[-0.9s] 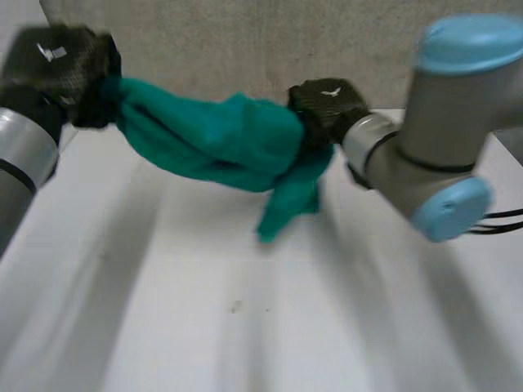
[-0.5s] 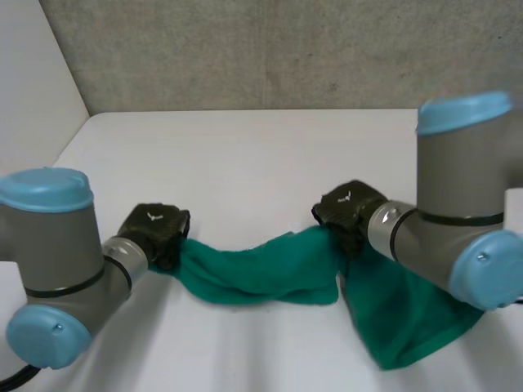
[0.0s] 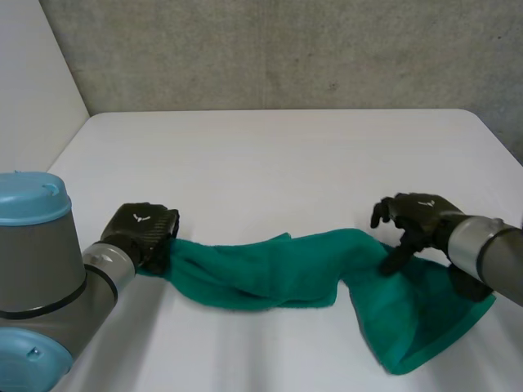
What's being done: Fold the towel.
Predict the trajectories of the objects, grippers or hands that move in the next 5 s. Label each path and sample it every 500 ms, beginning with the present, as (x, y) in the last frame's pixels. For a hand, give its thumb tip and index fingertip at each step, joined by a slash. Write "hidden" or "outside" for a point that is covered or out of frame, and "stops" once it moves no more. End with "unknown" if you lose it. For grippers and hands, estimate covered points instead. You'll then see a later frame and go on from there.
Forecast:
green towel: (328, 288) (327, 291) (298, 234) (278, 69) (268, 204) (263, 208) (263, 210) (263, 212) (274, 211) (286, 209) (277, 207)
left gloved robot hand: (161, 269)/(172, 246) (159, 272)/(170, 250) (168, 190)/(174, 170) (114, 64)/(119, 42) (146, 269)/(156, 229) (118, 242)/(127, 198) (131, 265)/(142, 226) (133, 269)/(142, 242) (99, 229)/(103, 212) (70, 196)/(73, 177) (88, 211)/(92, 192)
right gloved robot hand: (384, 271)/(374, 225) (395, 301)/(386, 265) (379, 205)/(370, 186) (422, 64)/(416, 41) (384, 236)/(373, 216) (398, 237)/(388, 219) (399, 239)/(389, 221) (401, 236)/(392, 218) (436, 215)/(423, 196) (473, 202)/(454, 178) (445, 221)/(428, 195)

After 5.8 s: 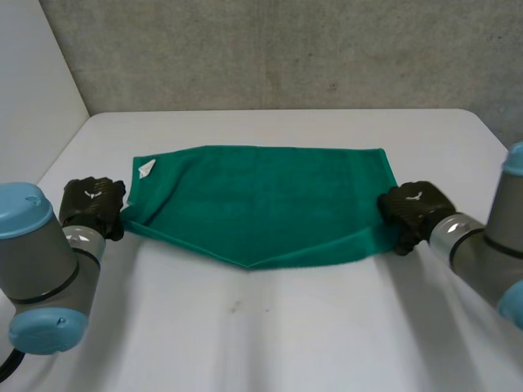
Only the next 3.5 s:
green towel: (263, 203) (267, 205) (271, 206) (269, 204) (270, 230) (272, 129) (265, 118) (257, 209)
left gloved robot hand: (119, 235)/(122, 215) (116, 237)/(120, 216) (114, 238)/(118, 217) (114, 241)/(117, 219) (99, 272)/(105, 249) outside outside (114, 250)/(118, 225)
right gloved robot hand: (400, 251)/(386, 222) (399, 263)/(387, 234) (399, 275)/(389, 245) (403, 264)/(393, 239) (445, 283)/(423, 258) outside outside (414, 236)/(406, 217)

